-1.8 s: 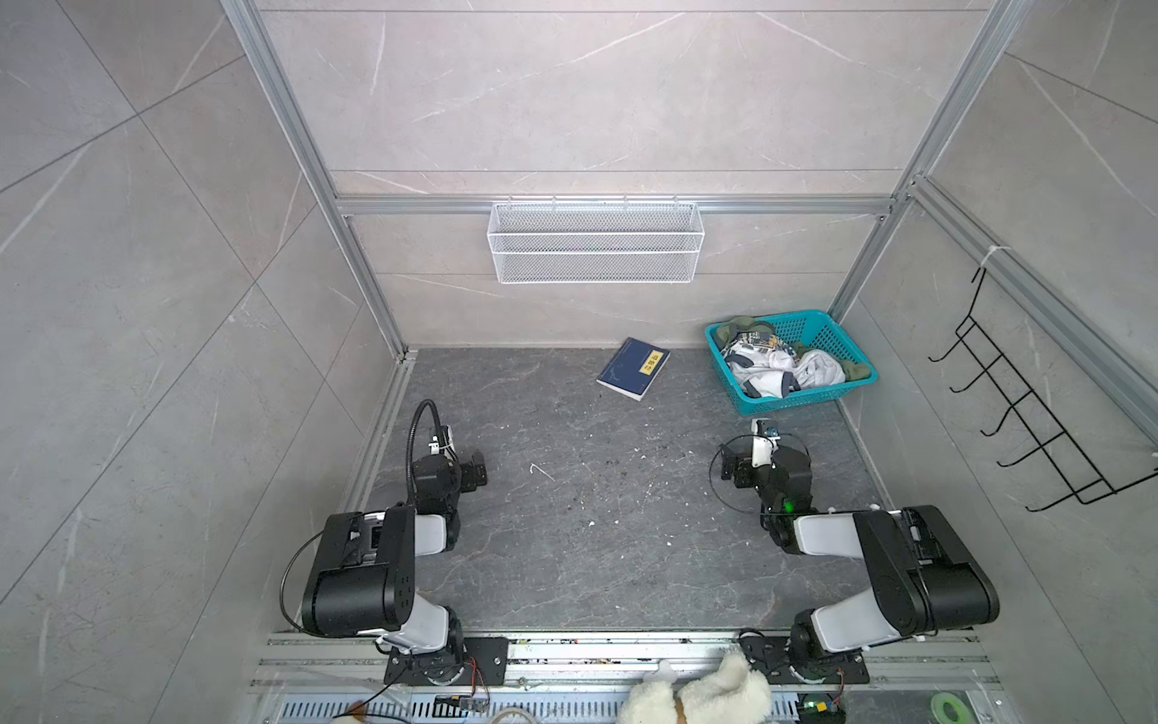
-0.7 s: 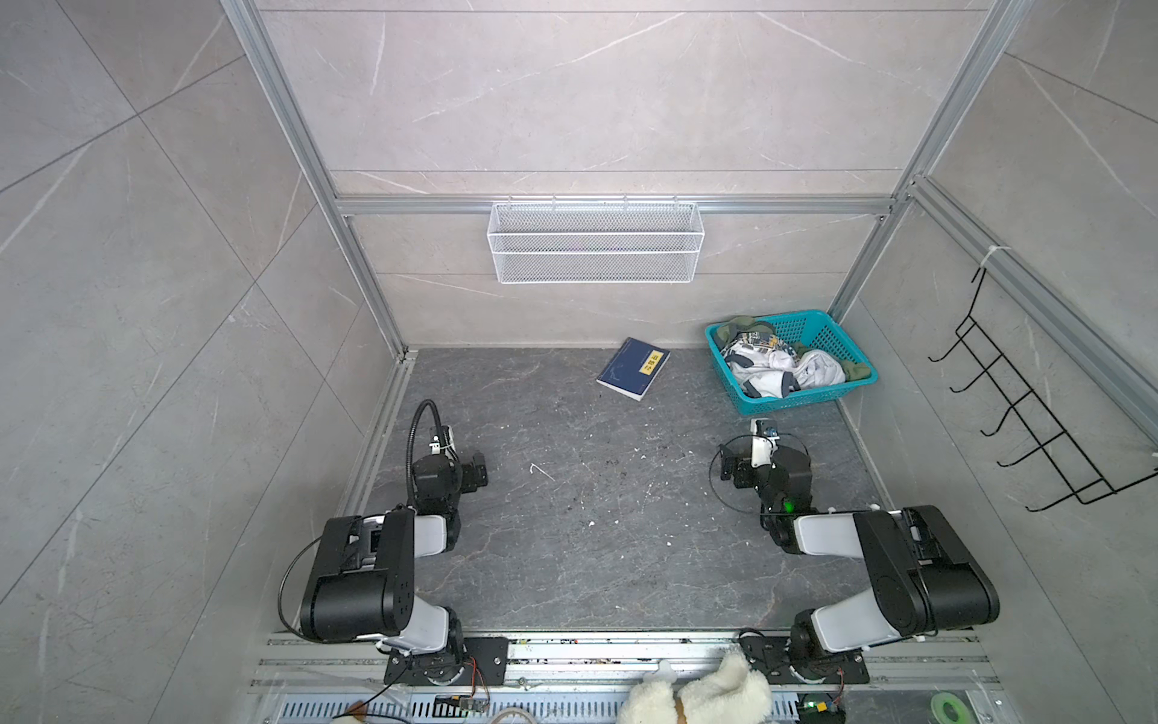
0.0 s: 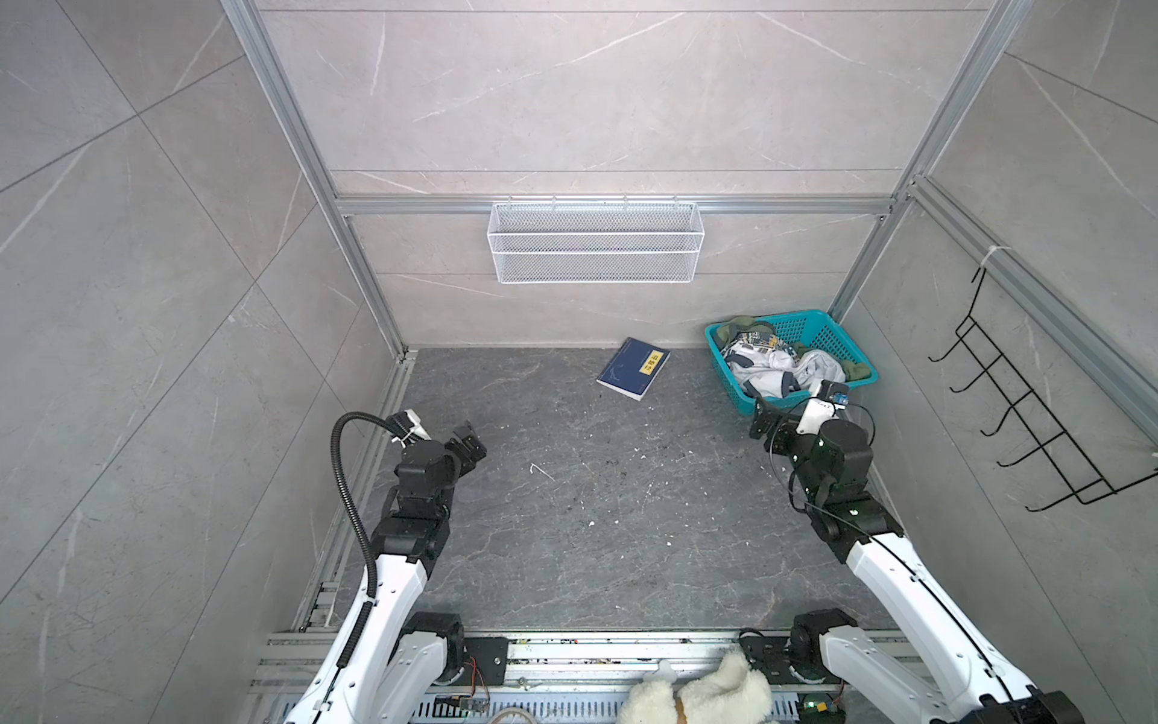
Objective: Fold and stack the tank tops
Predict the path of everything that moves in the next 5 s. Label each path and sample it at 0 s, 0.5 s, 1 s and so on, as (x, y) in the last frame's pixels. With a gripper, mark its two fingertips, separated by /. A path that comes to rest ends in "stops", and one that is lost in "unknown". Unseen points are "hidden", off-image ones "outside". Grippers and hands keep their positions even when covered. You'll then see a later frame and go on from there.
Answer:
white tank top with navy trim: (780, 367) (780, 367) (780, 367) (780, 367) (779, 365) (744, 387) (687, 426) (654, 444) stops
robot's left gripper: (431, 451)/(469, 425) (464, 485)/(500, 460) (479, 494)/(516, 476) (480, 485)/(517, 468) (486, 488)/(522, 473) (489, 488)/(525, 473) (482, 493)/(519, 477) (461, 513)/(497, 488) (520, 507)/(557, 493) (544, 541)/(569, 533) (565, 534)/(573, 531)
robot's right gripper: (756, 400)/(803, 410) (769, 399)/(814, 420) (756, 371)/(795, 389) (758, 377)/(772, 384) (764, 368)/(765, 369) (785, 321)/(786, 322) (675, 341)/(676, 341) (563, 473)/(592, 459) (666, 441)/(703, 438) (695, 454)/(730, 459) (699, 457)/(734, 462)

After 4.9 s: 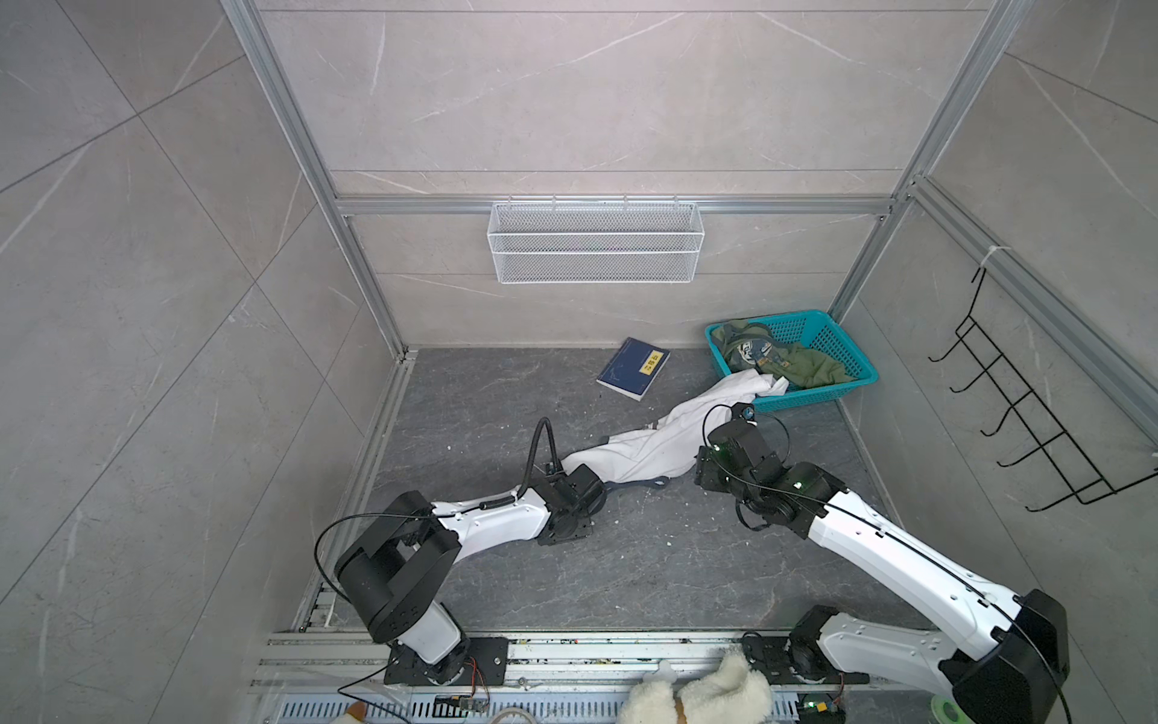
white tank top with navy trim: (651, 449) (636, 452) (622, 460) (608, 469) (608, 469) (616, 475) (627, 483) (614, 438) (604, 449) (603, 476) (603, 476)
robot's left gripper: (561, 535)/(576, 530) (529, 510)/(530, 510) (464, 519)/(464, 519) (465, 519)/(465, 519) (465, 518)/(465, 518) (450, 478)/(451, 477) (444, 440)/(445, 439) (444, 376)/(444, 376) (449, 510)/(462, 500) (502, 499)/(532, 487) (554, 555)/(579, 548)
robot's right gripper: (698, 457)/(733, 462) (718, 450)/(752, 459) (708, 455)/(738, 467) (723, 468)/(746, 481) (730, 468)/(739, 474) (778, 439)/(778, 439) (808, 417)/(809, 418) (788, 366)/(789, 367) (765, 482)/(766, 482) (765, 475)/(766, 476) (766, 503)/(767, 504)

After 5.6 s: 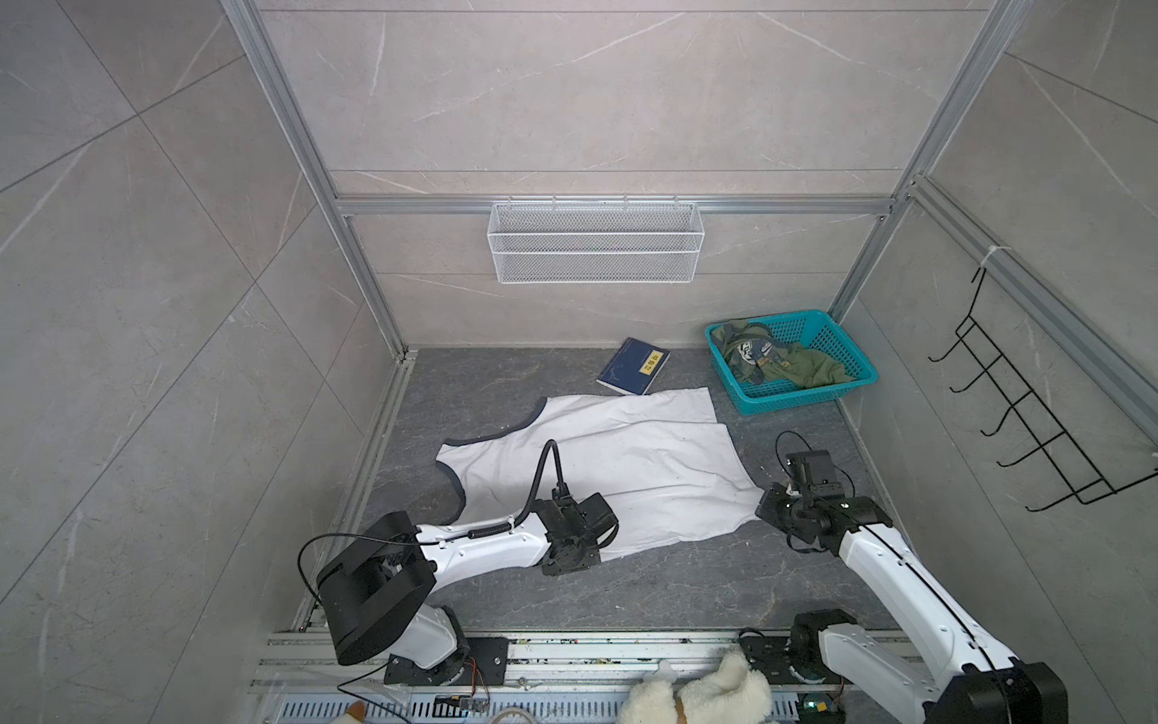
white tank top with navy trim: (603, 476) (603, 481) (607, 489) (612, 496) (615, 500) (614, 501) (612, 502) (611, 503) stops
robot's left gripper: (573, 563)/(579, 561) (559, 571)/(560, 570) (542, 591)/(569, 586) (503, 535)/(538, 518) (474, 551)/(506, 528) (471, 564)/(497, 535) (445, 543)/(469, 511) (473, 491)/(497, 465) (476, 473)/(497, 446) (472, 466)/(497, 438) (531, 536)/(568, 522)
robot's right gripper: (769, 510)/(769, 510) (776, 529)/(777, 529) (781, 548)/(805, 571) (780, 499)/(817, 534) (751, 494)/(787, 522) (713, 525)/(750, 548) (728, 530)/(764, 559) (688, 460)/(725, 475) (679, 474)/(715, 488) (676, 480)/(713, 492) (686, 494)/(724, 505)

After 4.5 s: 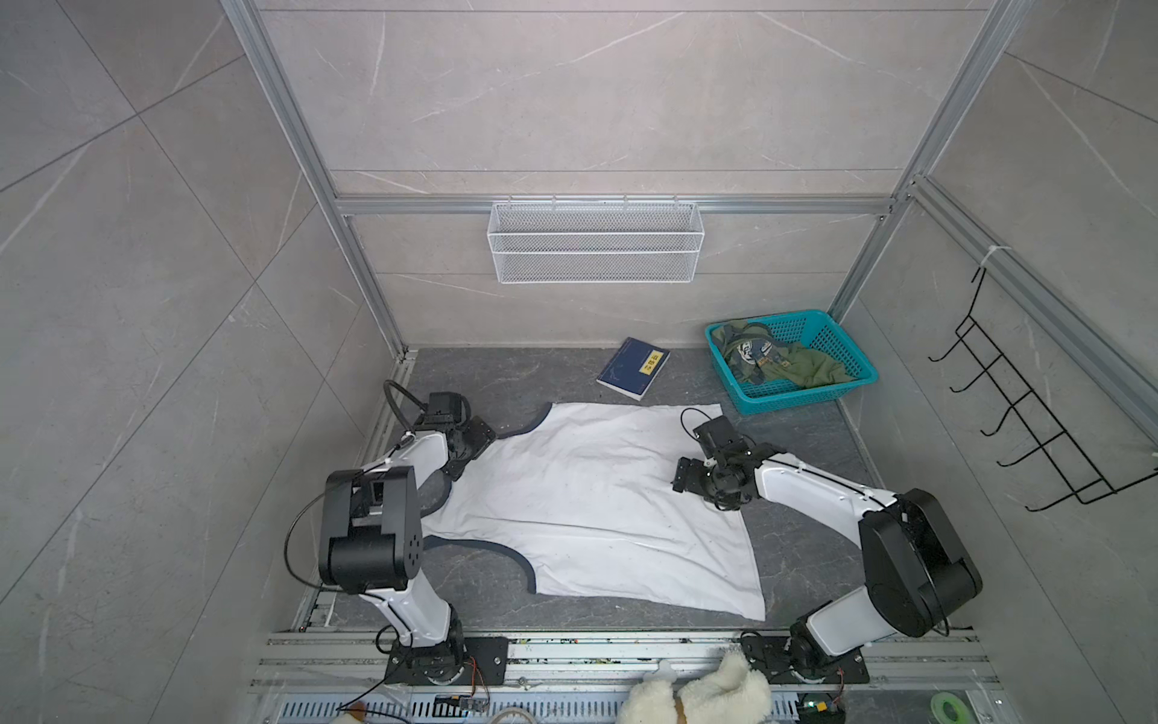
robot's left gripper: (470, 467)/(493, 439) (528, 527)/(564, 512) (541, 583)/(580, 573) (541, 589)/(580, 578) (540, 603)/(580, 593) (520, 585)/(564, 573) (502, 502)/(538, 482) (530, 419)/(557, 407) (543, 413)/(563, 406) (547, 418)/(559, 414) (542, 416)/(544, 416)
robot's right gripper: (675, 485)/(712, 498) (685, 493)/(724, 504) (669, 445)/(706, 455) (645, 419)/(677, 426) (647, 408)/(678, 415) (648, 403)/(680, 409) (684, 429)/(721, 437) (697, 421)/(730, 431) (692, 417)/(723, 426) stops

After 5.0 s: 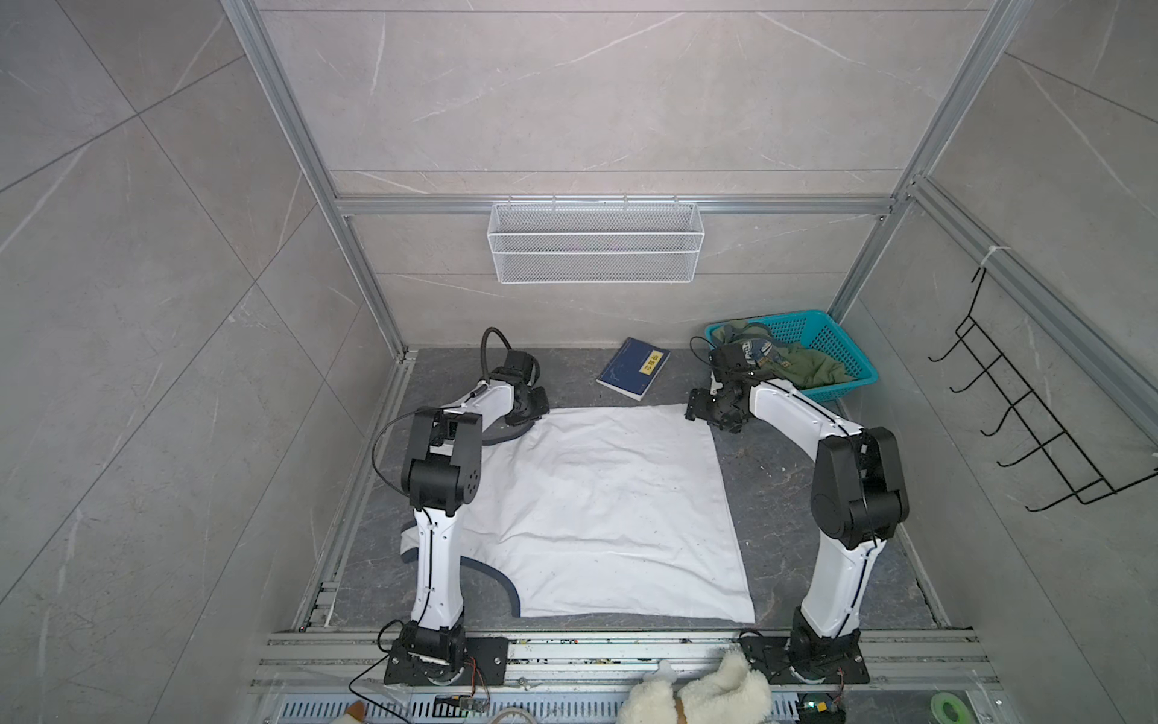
robot's left gripper: (539, 417)/(540, 416) (519, 416)/(534, 409) (521, 415)/(535, 408) (522, 411)/(536, 405) (527, 409)/(531, 406) (528, 403)/(530, 403) (528, 396)/(529, 395) (537, 417)/(538, 417) (531, 457)/(532, 457) (532, 488)/(533, 487) (522, 496)/(536, 489)
robot's right gripper: (688, 415)/(717, 423) (670, 398)/(696, 405) (666, 392)/(690, 397) (670, 394)/(686, 398) (676, 396)/(680, 397) (685, 389)/(686, 389) (696, 391)/(697, 391) (706, 405)/(707, 405) (717, 435)/(718, 435) (721, 459)/(722, 460) (726, 451)/(743, 459)

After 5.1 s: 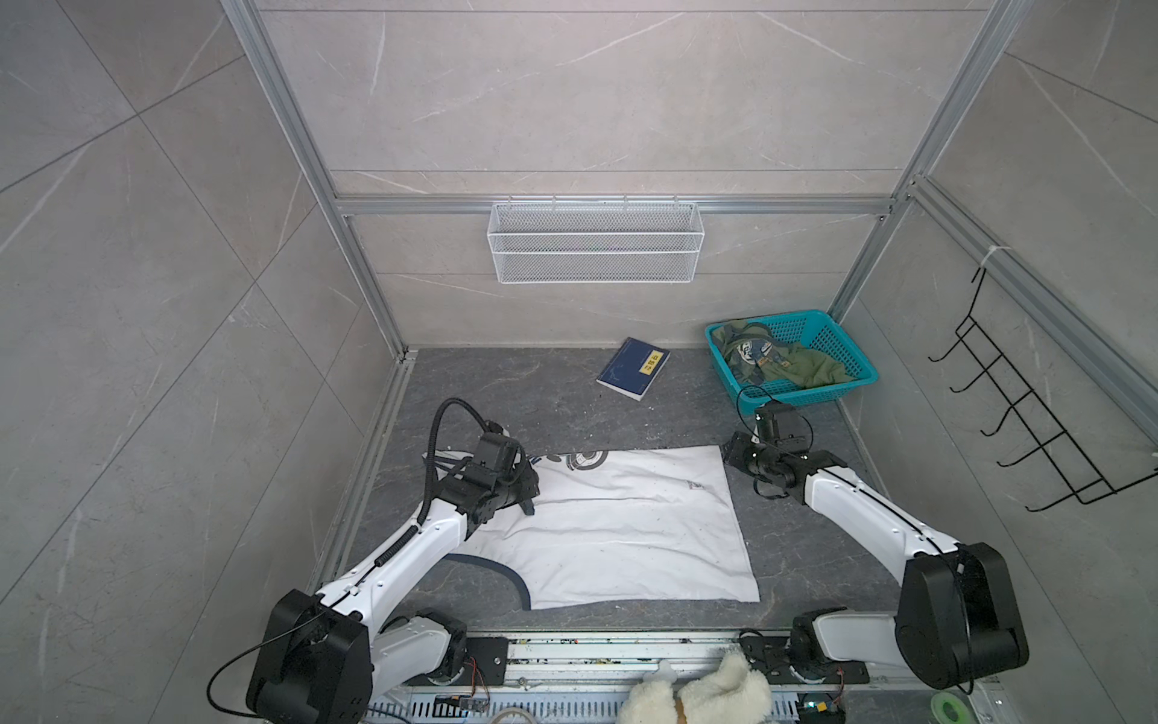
white tank top with navy trim: (590, 525) (590, 525) (590, 525) (594, 524) (595, 523) (597, 523) (632, 525) stops
robot's left gripper: (521, 489)/(537, 482) (536, 478)/(554, 471) (535, 493)/(553, 486) (528, 501)/(548, 493) (548, 477)/(569, 469) (546, 521)/(568, 514) (590, 518)/(613, 515) (524, 469)/(551, 454) (479, 477)/(500, 454) (487, 468)/(491, 464) (482, 462)/(482, 461)
robot's right gripper: (725, 448)/(744, 457) (701, 448)/(720, 455) (692, 452)/(709, 459) (705, 445)/(721, 453) (685, 457)/(704, 463) (698, 471)/(717, 481) (743, 465)/(760, 478) (737, 450)/(756, 461) (722, 477)/(742, 488) (718, 481)/(739, 492) (727, 476)/(747, 489)

